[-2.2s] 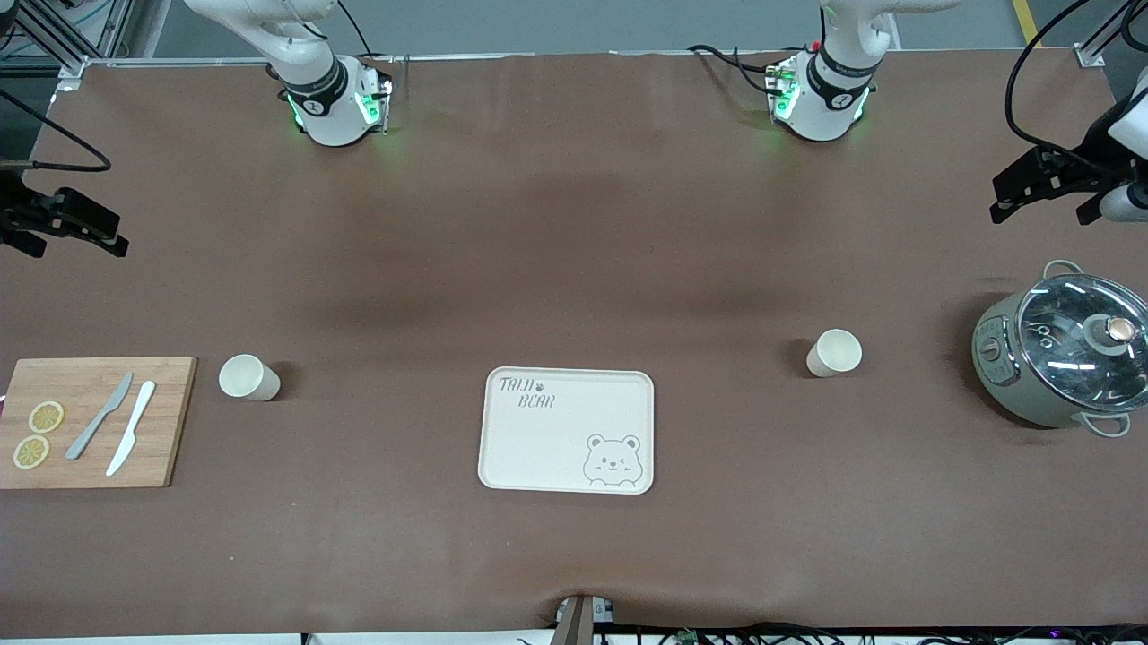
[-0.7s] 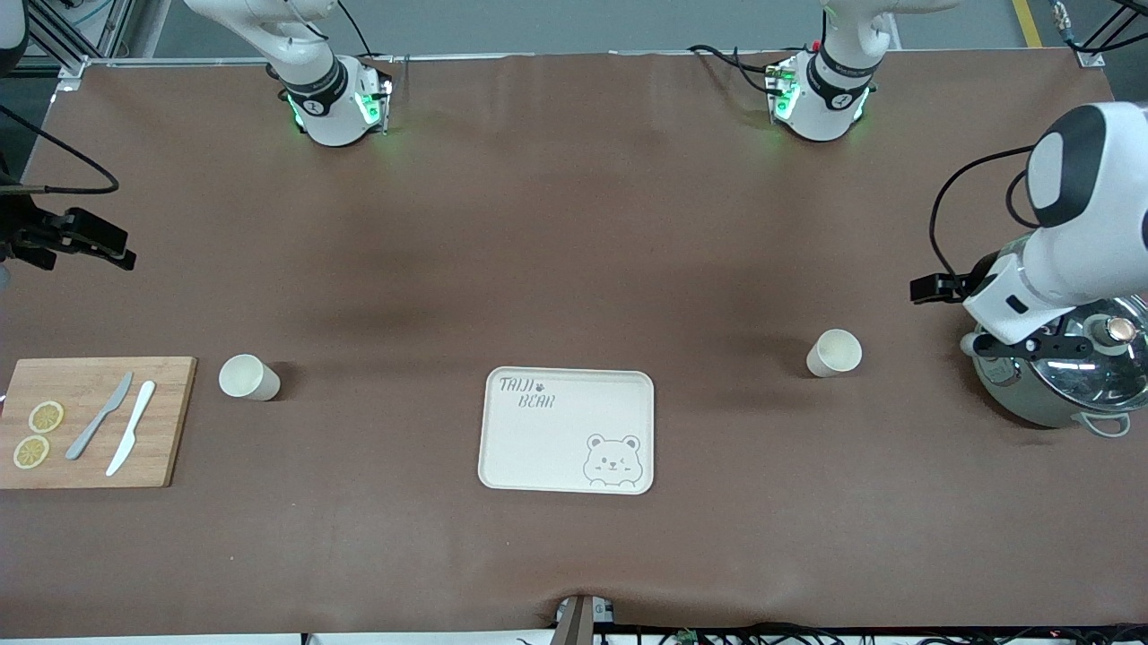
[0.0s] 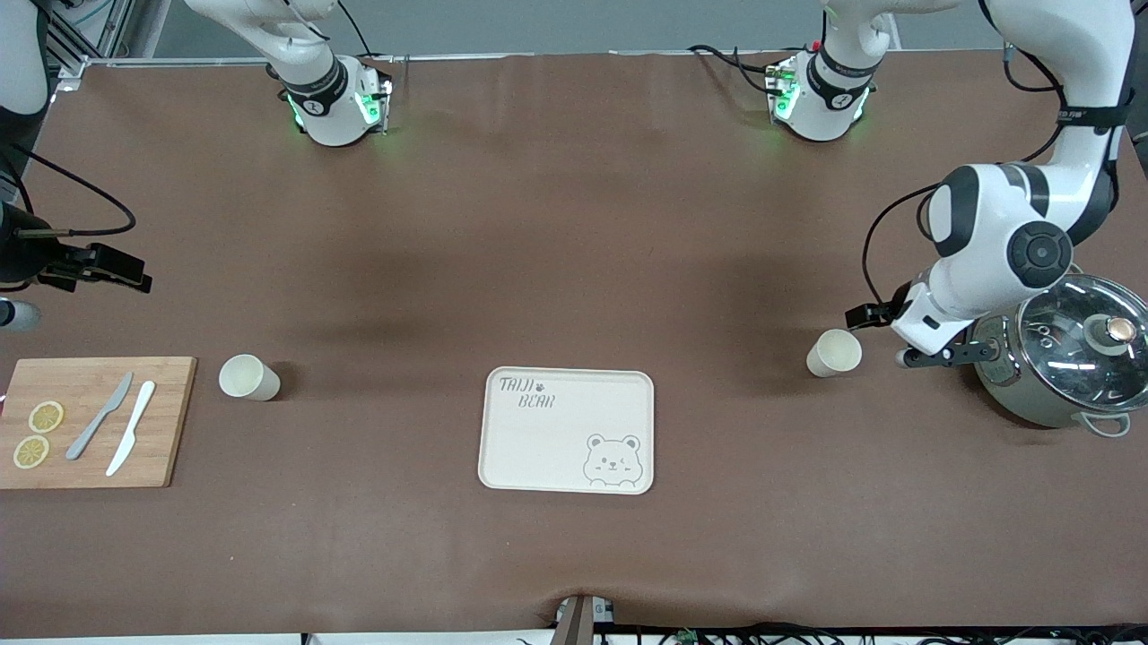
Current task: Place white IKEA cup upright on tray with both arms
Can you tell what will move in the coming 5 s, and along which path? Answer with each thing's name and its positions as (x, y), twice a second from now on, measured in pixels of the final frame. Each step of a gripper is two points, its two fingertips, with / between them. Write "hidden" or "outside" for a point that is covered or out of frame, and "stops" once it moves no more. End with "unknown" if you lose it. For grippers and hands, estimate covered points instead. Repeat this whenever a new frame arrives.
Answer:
white cup: (834, 353) (834, 353) (834, 352) (819, 359) (783, 374) (743, 385) (690, 394) (637, 403) (631, 401) stops
white cup: (249, 378) (249, 378) (249, 378) (249, 378) (249, 378) (248, 377) (246, 376) (244, 375) (265, 379) (288, 383) (382, 392)
robot's left gripper: (853, 326)/(903, 321) (836, 342)/(876, 337) (844, 348)/(855, 346) (841, 363)/(843, 362) (796, 369)/(798, 368) (757, 391)/(759, 390) (702, 408)/(704, 407) (648, 397)/(650, 396) (634, 395)/(640, 390) (620, 409)/(650, 388) (707, 405)/(753, 375)
robot's right gripper: (78, 285)/(147, 286) (87, 306)/(152, 308) (128, 341)/(186, 345) (150, 358)/(203, 363) (173, 367)/(220, 373) (208, 371)/(234, 376) (230, 372)/(230, 372) (224, 369)/(225, 370) (215, 377)/(216, 377) (259, 380)/(260, 381) (362, 383)/(363, 384)

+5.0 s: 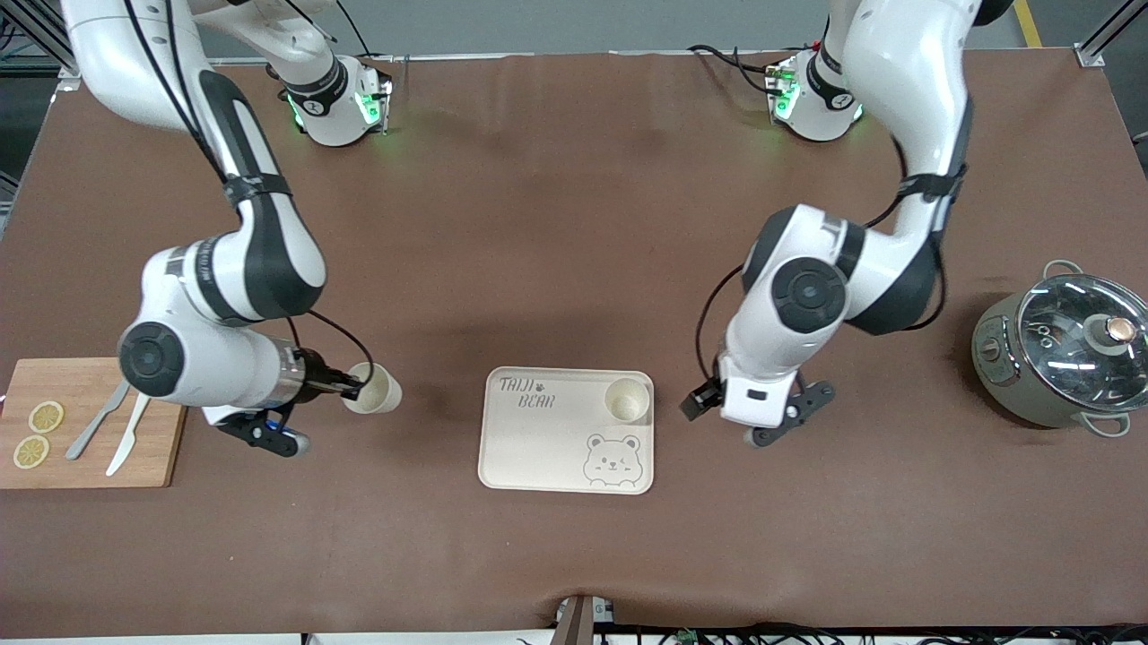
white cup: (371, 389) (447, 404) (495, 407) (506, 402) stops
robot's left gripper: (698, 409)/(743, 378) (809, 381)/(863, 351) (906, 368)/(965, 342) (967, 369)/(1027, 345) (997, 362)/(1059, 339) (1022, 374)/(1089, 351) (1043, 370)/(1112, 346) (1072, 351)/(1146, 326) (1060, 273)/(1142, 252) (1058, 217)/(1141, 199) (1036, 216)/(1116, 201)
robot's right gripper: (354, 381)/(355, 382) (443, 402)/(444, 403) (484, 396)/(485, 397) (491, 390)/(496, 393) (476, 385)/(511, 408) (420, 377)/(465, 406) (302, 358)/(352, 383) (168, 320)/(226, 333) (70, 267)/(142, 267) (25, 239)/(105, 234) (18, 245)/(96, 240)

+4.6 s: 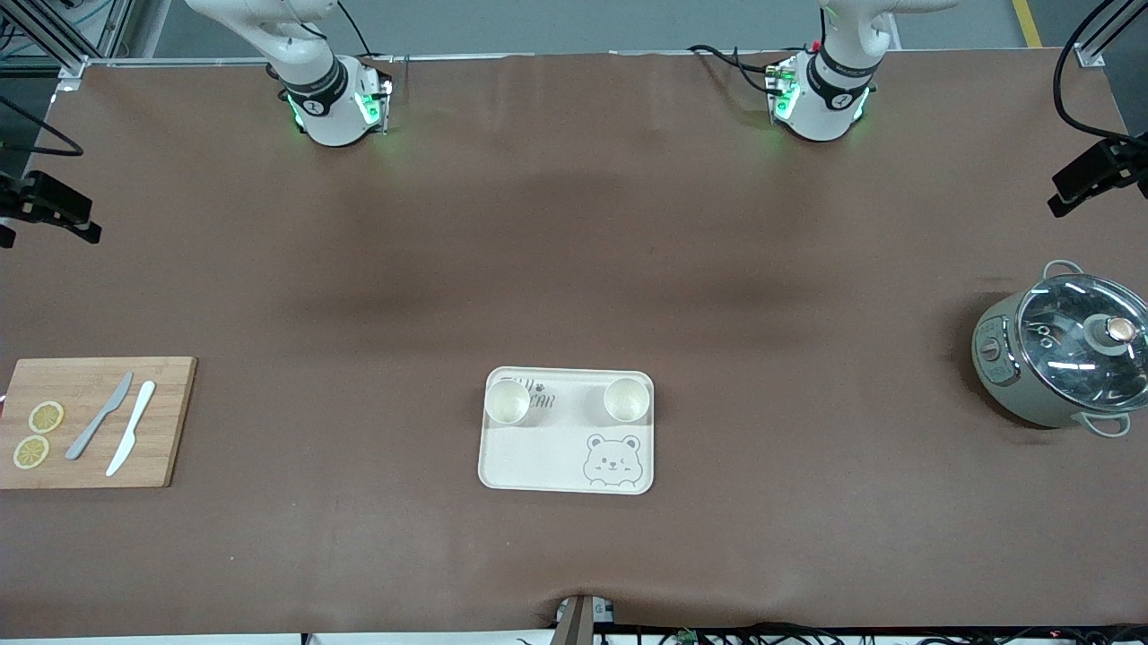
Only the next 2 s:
robot's left gripper: (1055, 211)/(1137, 194) (1031, 224)/(1109, 208) (1005, 227)/(1083, 215) (977, 215)/(1052, 207) (971, 218)/(1046, 211)

